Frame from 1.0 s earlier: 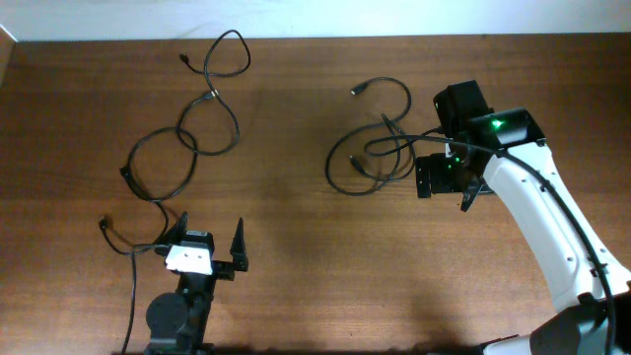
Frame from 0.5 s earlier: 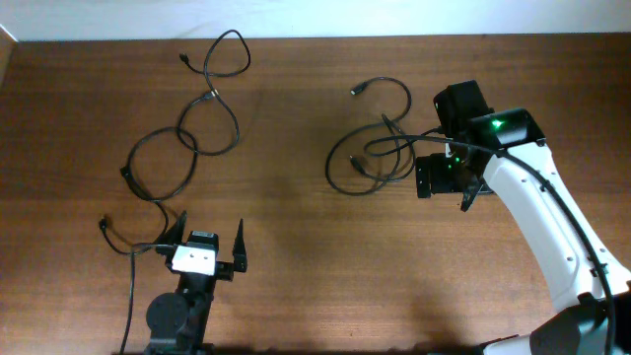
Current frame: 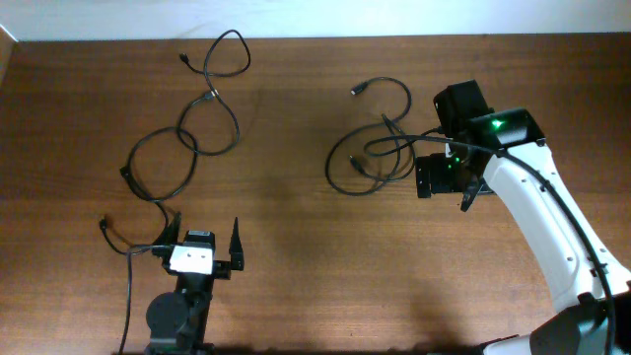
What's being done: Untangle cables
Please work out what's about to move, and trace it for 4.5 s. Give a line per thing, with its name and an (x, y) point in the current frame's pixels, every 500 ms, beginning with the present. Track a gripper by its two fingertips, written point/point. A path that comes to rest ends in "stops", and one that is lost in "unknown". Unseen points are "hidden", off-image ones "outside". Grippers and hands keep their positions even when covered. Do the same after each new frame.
robot's right gripper: (427, 187)/(480, 185) (427, 187)/(480, 185) (431, 183)/(484, 181) (425, 136)/(478, 143) (422, 195)/(468, 196) (432, 218)/(475, 219) (448, 214)/(497, 212) (439, 220)/(491, 208) (447, 216)/(498, 210) (447, 216)/(498, 210)

